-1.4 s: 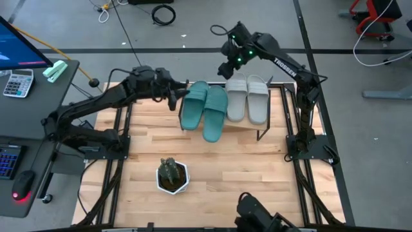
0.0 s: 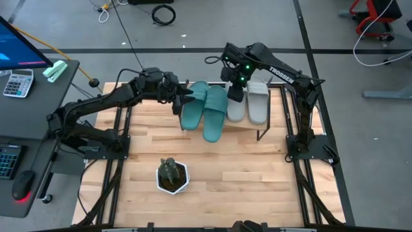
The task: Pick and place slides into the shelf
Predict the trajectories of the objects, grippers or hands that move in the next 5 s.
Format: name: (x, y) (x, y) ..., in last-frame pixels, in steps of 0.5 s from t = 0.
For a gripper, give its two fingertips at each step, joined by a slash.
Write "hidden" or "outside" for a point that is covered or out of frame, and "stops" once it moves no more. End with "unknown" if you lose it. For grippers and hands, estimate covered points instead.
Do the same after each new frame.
robot's right gripper: (230, 98)/(231, 93) (234, 92)/(234, 92) (234, 105)/(234, 105) (229, 103)/(229, 103) (225, 103)/(225, 103) (221, 101)/(221, 101) (224, 103)/(225, 101) (229, 98)/(229, 96) (220, 89)/(220, 87) (230, 89)/(230, 84) (233, 92)/(232, 84)

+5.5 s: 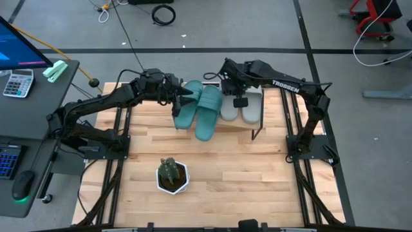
robot's right gripper: (234, 91)/(234, 89) (237, 88)/(237, 87) (234, 90)/(234, 89) (229, 92)/(229, 91) (229, 96)/(229, 93) (230, 99)/(229, 91) (218, 93)/(218, 84) (210, 90)/(211, 84) (206, 95)/(207, 89) (205, 96)/(205, 93) (207, 90)/(206, 89)

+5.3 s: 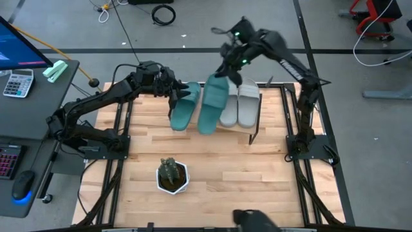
teal slide: (213, 104) (214, 54) (209, 34) (205, 31) (202, 30) (201, 33) (202, 41) (203, 41) (202, 41) (192, 39) (192, 64)
robot's left gripper: (188, 87)/(190, 93) (187, 73)/(189, 78) (186, 60)/(189, 66) (180, 49)/(184, 56) (178, 47)/(181, 52) (177, 45)/(181, 51) (176, 43)/(180, 51) (178, 46)/(181, 52) (179, 48)/(180, 51) (170, 46)/(170, 48) (169, 56)/(169, 59)
robot's right gripper: (214, 77)/(214, 76) (234, 32)/(234, 31) (234, 16)/(234, 15) (234, 17)/(235, 15) (230, 19)/(231, 18) (229, 24)/(230, 22) (230, 31)/(230, 29) (231, 30)/(231, 28) (231, 34)/(232, 29) (247, 34)/(252, 21) (245, 50)/(247, 40)

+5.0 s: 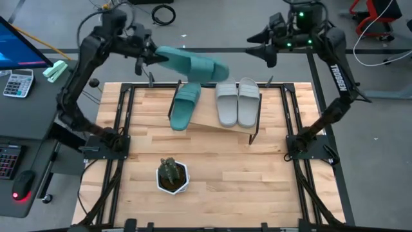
teal slide: (192, 64) (198, 92) (199, 94) (200, 95) (201, 95) (206, 87) (211, 80) (214, 78) (216, 86) (218, 93) (213, 98)
robot's left gripper: (169, 56)/(169, 59) (180, 78)/(180, 81) (181, 82)/(181, 85) (184, 83)/(184, 86) (186, 83)/(185, 85) (188, 78)/(187, 82) (180, 47)/(182, 56) (172, 40)/(175, 46) (175, 41)/(177, 47) stops
robot's right gripper: (245, 50)/(247, 40) (229, 62)/(228, 56) (209, 83)/(208, 78) (195, 86)/(195, 77) (191, 88)/(193, 77) (189, 84)/(189, 82) (199, 64)/(200, 62) (211, 61)/(213, 60) (247, 64)/(250, 63) (222, 73)/(223, 75) (203, 84)/(204, 85)

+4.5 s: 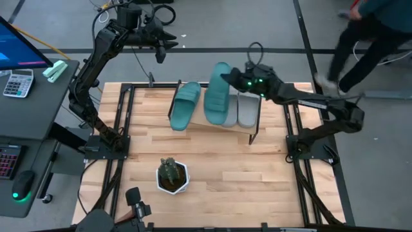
teal slide: (218, 93) (213, 98) (208, 102) (205, 106) (206, 109) stops
robot's left gripper: (176, 39)/(177, 44) (176, 39)/(177, 44) (176, 40)/(177, 44) (176, 40)/(177, 44) (176, 40)/(177, 44) (176, 40)/(177, 44) (181, 45)/(182, 49) stops
robot's right gripper: (222, 73)/(223, 75) (203, 84)/(204, 85) (205, 85)/(207, 86) (206, 87)/(208, 88) (203, 89)/(208, 90) (204, 86)/(211, 88) (209, 77)/(216, 77) (224, 100)/(226, 99) (218, 114)/(218, 114) (217, 112)/(218, 112) (215, 93)/(215, 93)

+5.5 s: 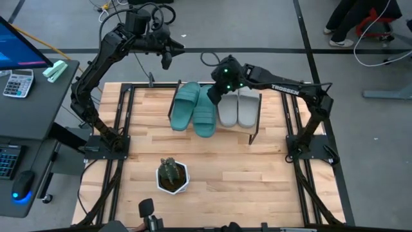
robot's left gripper: (183, 48)/(184, 52) (183, 48)/(184, 52) (183, 48)/(184, 52) (184, 49)/(186, 53) (187, 51)/(188, 55) (187, 51)/(188, 55) (187, 51)/(188, 55) (187, 51)/(188, 55) (192, 58)/(192, 61) (207, 80)/(207, 80) (191, 74)/(191, 74)
robot's right gripper: (208, 91)/(208, 91) (207, 95)/(207, 95) (208, 92)/(208, 92) (214, 89)/(214, 89) (213, 88)/(213, 88) (214, 95)/(214, 95) (213, 96)/(213, 96) (212, 91)/(212, 91) (227, 94)/(227, 94) (251, 102)/(251, 102) (251, 108)/(251, 108)

